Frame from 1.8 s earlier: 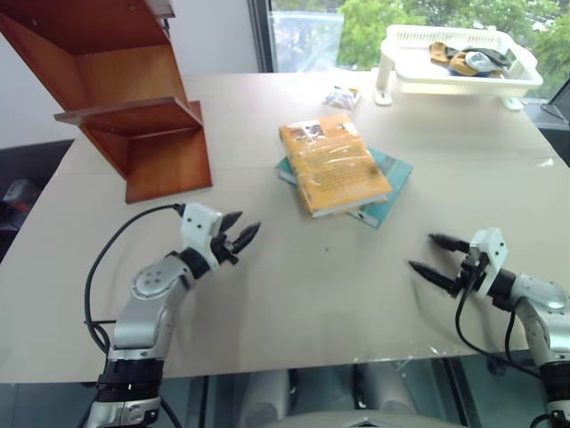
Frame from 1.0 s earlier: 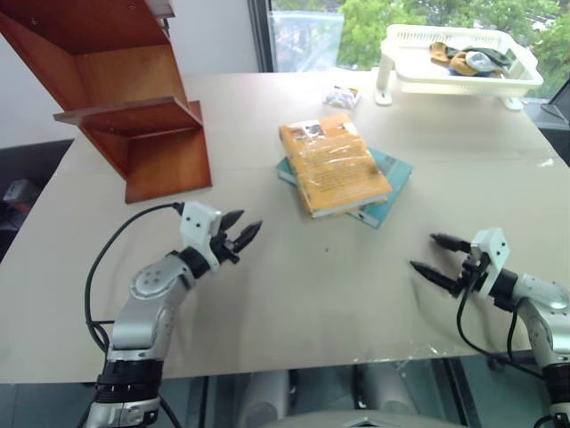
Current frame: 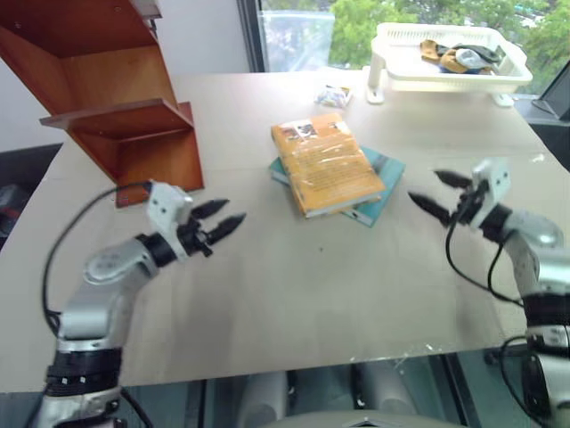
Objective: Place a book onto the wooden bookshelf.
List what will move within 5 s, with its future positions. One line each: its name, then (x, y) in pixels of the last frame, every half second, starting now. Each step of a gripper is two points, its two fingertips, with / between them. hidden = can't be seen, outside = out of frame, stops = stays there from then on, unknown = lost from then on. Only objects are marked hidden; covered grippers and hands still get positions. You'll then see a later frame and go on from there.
orange book: (325, 162) (318, 165) (311, 168) (299, 183) (295, 217) (294, 239) (289, 244) (277, 248) (263, 248) (253, 245) (249, 244)
teal book: (338, 170) (330, 174) (323, 177) (311, 191) (307, 220) (305, 240) stops
left gripper: (229, 201)/(246, 214) (195, 197)/(212, 214) (161, 192)/(178, 215) (146, 192)/(163, 216) (146, 194)/(163, 218) (157, 193)/(172, 216) (165, 192)/(180, 213) (168, 195)/(182, 217) (162, 215)/(174, 235) (151, 231)/(161, 253) (168, 242)/(175, 259)
right gripper: (434, 171)/(408, 193) (410, 168)/(387, 189) (387, 165)/(367, 186) (368, 171)/(354, 196) (364, 194)/(355, 226) (371, 193)/(358, 225) (363, 209)/(355, 245) (338, 224)/(335, 267) (317, 219)/(315, 263) (307, 214)/(306, 256) (348, 204)/(346, 248)

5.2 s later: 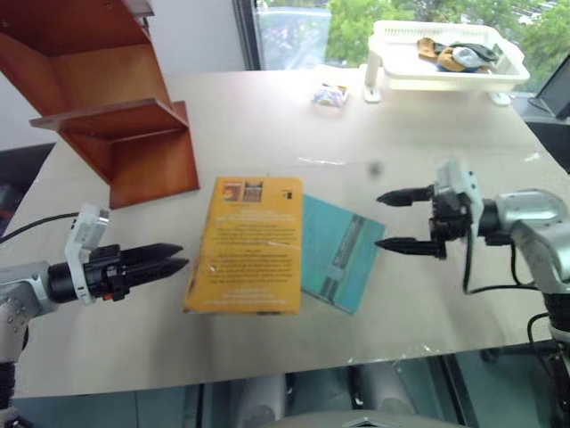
orange book: (249, 244) (256, 252) (265, 262) (273, 270) (274, 271) (283, 272) (284, 259) (280, 204) (284, 75) (246, 9) (188, 20)
teal book: (304, 243) (305, 244) (307, 245) (309, 245) (311, 245) (321, 246) stops
left gripper: (183, 247)/(189, 261) (198, 244)/(200, 253) (209, 247)/(208, 253) (216, 251)/(215, 255) (225, 243)/(217, 255) (240, 252)/(231, 260) (239, 250)/(235, 254) (226, 210)/(223, 216) (223, 89)/(218, 95) (194, 4)/(190, 7) (154, 20)/(150, 6)
right gripper: (377, 199)/(374, 243) (396, 194)/(391, 239) (410, 192)/(402, 238) (419, 192)/(411, 238) (420, 191)/(409, 238) (419, 194)/(408, 240) (422, 194)/(411, 238) (436, 177)/(425, 217) (497, 140)/(511, 168) (511, 114)/(535, 133) (511, 86)/(543, 104)

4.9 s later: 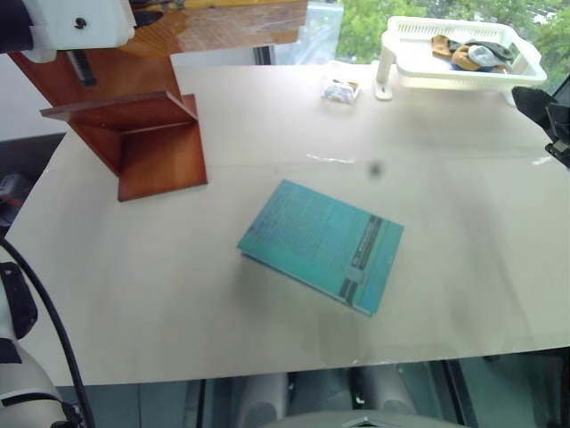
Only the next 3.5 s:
orange book: (198, 14) (148, 41) (130, 64) (115, 82) (115, 82) (115, 82) (113, 83) (120, 88)
left gripper: (163, 15)/(159, 2) (119, 37)/(118, 24) (96, 81)/(80, 43) (83, 123)/(53, 56) (69, 113)/(36, 38) (84, 116)/(49, 39) (201, 205)/(171, 165) (237, 252)/(210, 230)
right gripper: (513, 88)/(543, 107) (505, 76)/(540, 92) (505, 77)/(538, 93) (507, 78)/(538, 95) (511, 81)/(540, 98) (515, 83)/(543, 100) (495, 136)/(516, 152) (492, 228)/(481, 255)

